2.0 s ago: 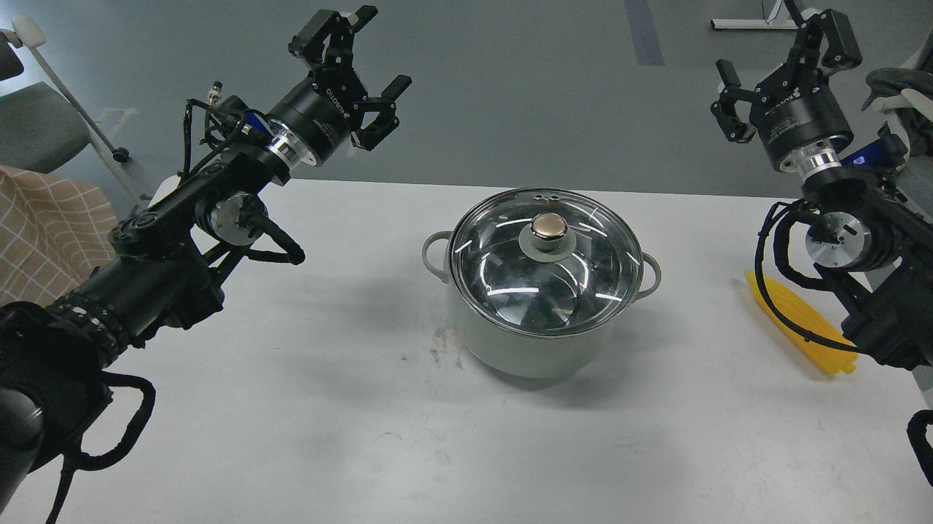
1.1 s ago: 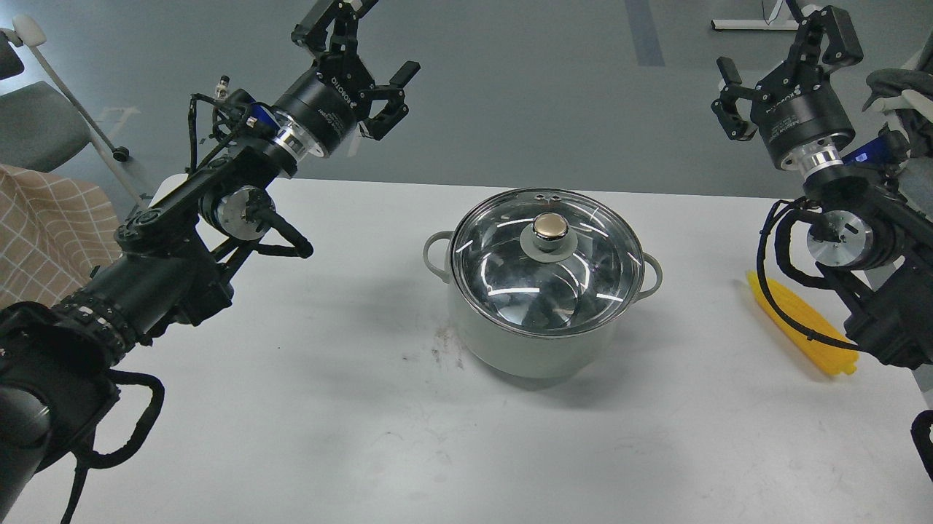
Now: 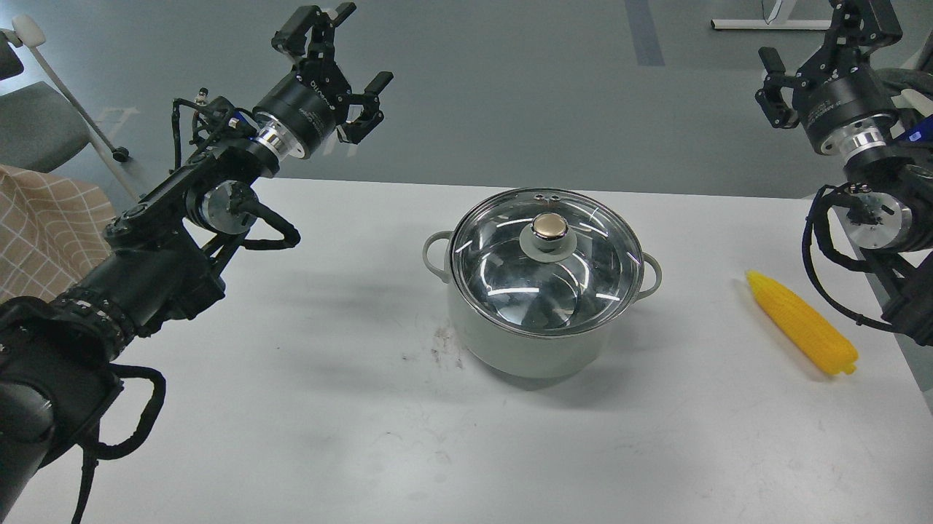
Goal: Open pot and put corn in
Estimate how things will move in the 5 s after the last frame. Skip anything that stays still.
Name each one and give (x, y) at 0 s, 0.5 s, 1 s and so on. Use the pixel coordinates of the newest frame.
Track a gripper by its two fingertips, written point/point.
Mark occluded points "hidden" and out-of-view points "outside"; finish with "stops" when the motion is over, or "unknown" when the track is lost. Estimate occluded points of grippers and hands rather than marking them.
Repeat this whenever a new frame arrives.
glass pot lid with gold knob: (545, 262) (545, 262) (545, 262) (545, 262) (545, 262) (545, 262) (548, 217) (416, 178) (263, 258) (244, 312) (246, 323)
robot's left gripper: (349, 10)/(386, 73) outside (558, 77)/(518, 59) (578, 232)/(549, 175) (583, 252)/(551, 204) (568, 244)/(554, 225) (574, 213)/(574, 213) (436, 136)/(436, 136) (263, 230)/(263, 230) (239, 288)/(239, 288) (254, 310)/(230, 294)
robot's right gripper: outside/(764, 51) outside/(770, 61) (820, 19)/(766, 78) (829, 38)/(776, 96) (847, 48)/(794, 106) (843, 58)/(790, 115) (841, 65)/(789, 121) (853, 62)/(799, 119) (855, 68)/(802, 125) (857, 75)/(804, 131) (856, 80)/(804, 136)

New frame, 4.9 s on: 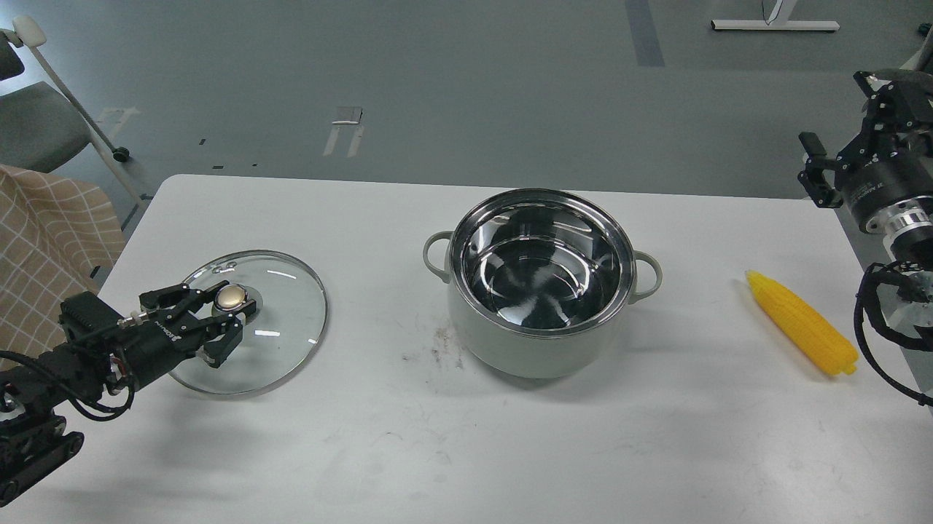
yellow corn cob: (803, 323) (803, 323) (803, 323) (803, 323) (802, 324) (801, 324) (813, 263) (722, 135) (593, 176) (538, 239) (540, 258)
robot's left gripper: (252, 309)/(232, 295) (259, 316)/(223, 292) (229, 231)/(184, 214) (238, 40)/(228, 77) outside/(298, 32) outside/(307, 29) outside/(306, 23) outside/(306, 21) outside/(312, 22) stops
robot's right gripper: (856, 80)/(804, 135) (855, 83)/(803, 139) (863, 70)/(812, 128) (828, 132)/(854, 163) (816, 292)/(871, 279) (775, 330)/(815, 314) (775, 306)/(775, 306) (725, 107)/(725, 107) (538, 194)/(538, 194) (524, 250)/(525, 249) (524, 278)/(536, 253)

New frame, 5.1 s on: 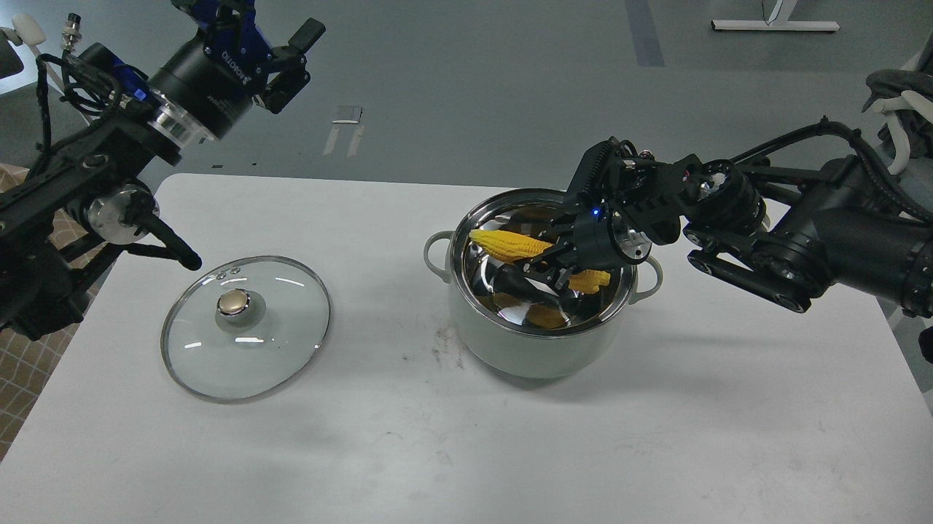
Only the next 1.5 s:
yellow corn cob: (541, 261) (541, 288) stops
robot's left gripper: outside/(315, 22) outside/(315, 24) outside/(302, 23) outside/(337, 30)
robot's right gripper: (524, 280)/(538, 251) (513, 274)/(540, 228) (563, 8)/(605, 20) outside/(697, 11)

